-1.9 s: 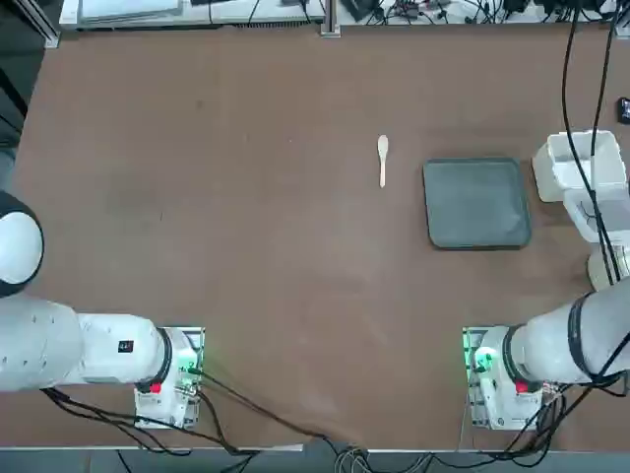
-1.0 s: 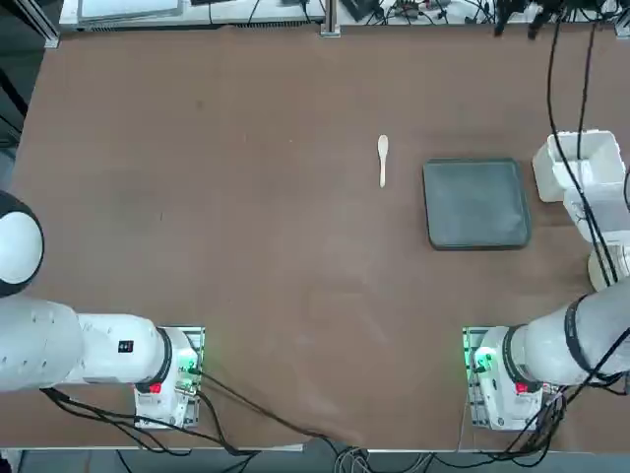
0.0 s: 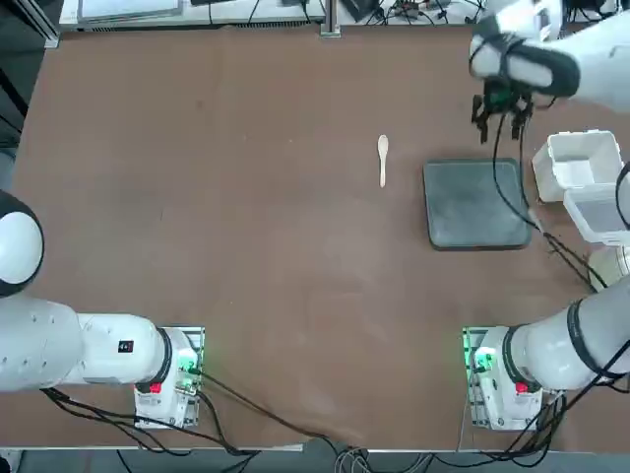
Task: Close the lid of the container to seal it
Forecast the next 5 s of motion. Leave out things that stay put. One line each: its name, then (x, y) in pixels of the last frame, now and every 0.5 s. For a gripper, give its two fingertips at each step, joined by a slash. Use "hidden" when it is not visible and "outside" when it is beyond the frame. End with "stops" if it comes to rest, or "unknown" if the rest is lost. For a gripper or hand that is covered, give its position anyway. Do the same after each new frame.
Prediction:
translucent white hinged container lid: (601, 214) (601, 214) (601, 214) (601, 214) (601, 214) (603, 210) (604, 204) (604, 174) (598, 157) (594, 149) (594, 151)
right black gripper: (483, 143)/(515, 139) (498, 195)/(519, 191) (513, 220)/(520, 218) (537, 231)/(544, 228) (558, 236)/(566, 234) (582, 238)/(589, 236) (587, 233)/(593, 229) (591, 203)/(597, 200) (609, 154)/(616, 149) (618, 116)/(625, 112) (617, 90)/(624, 88)

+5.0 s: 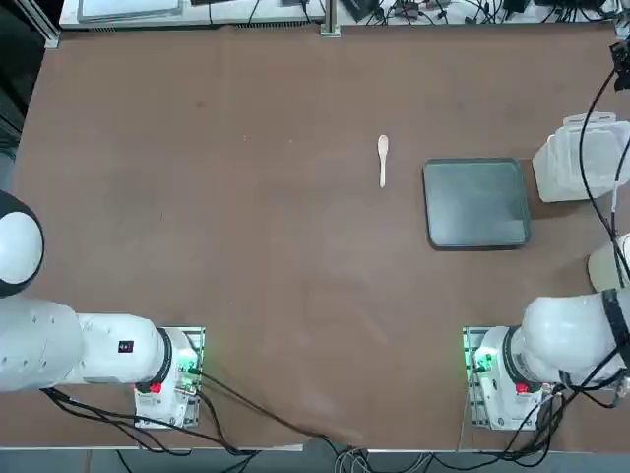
right black gripper: (617, 90)/(624, 88) (604, 110)/(611, 109) (594, 128)/(600, 126) (588, 133)/(595, 132) (582, 135)/(589, 134) (584, 135)/(591, 134) (585, 135)/(592, 134) (587, 135)/(594, 134) (588, 132)/(595, 131) (588, 127)/(595, 126) (592, 111)/(601, 110)

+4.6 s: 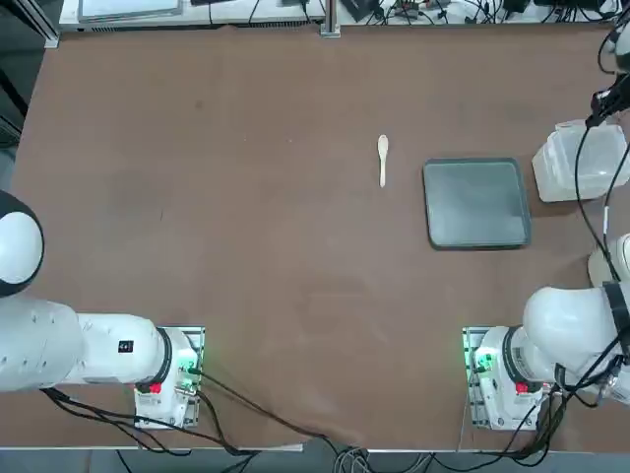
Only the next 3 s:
right black gripper: (588, 126)/(595, 125) (594, 106)/(603, 105) (600, 85)/(611, 86) (597, 61)/(621, 62) (569, 40)/(605, 44) (561, 28)/(600, 33) (554, 27)/(593, 31)

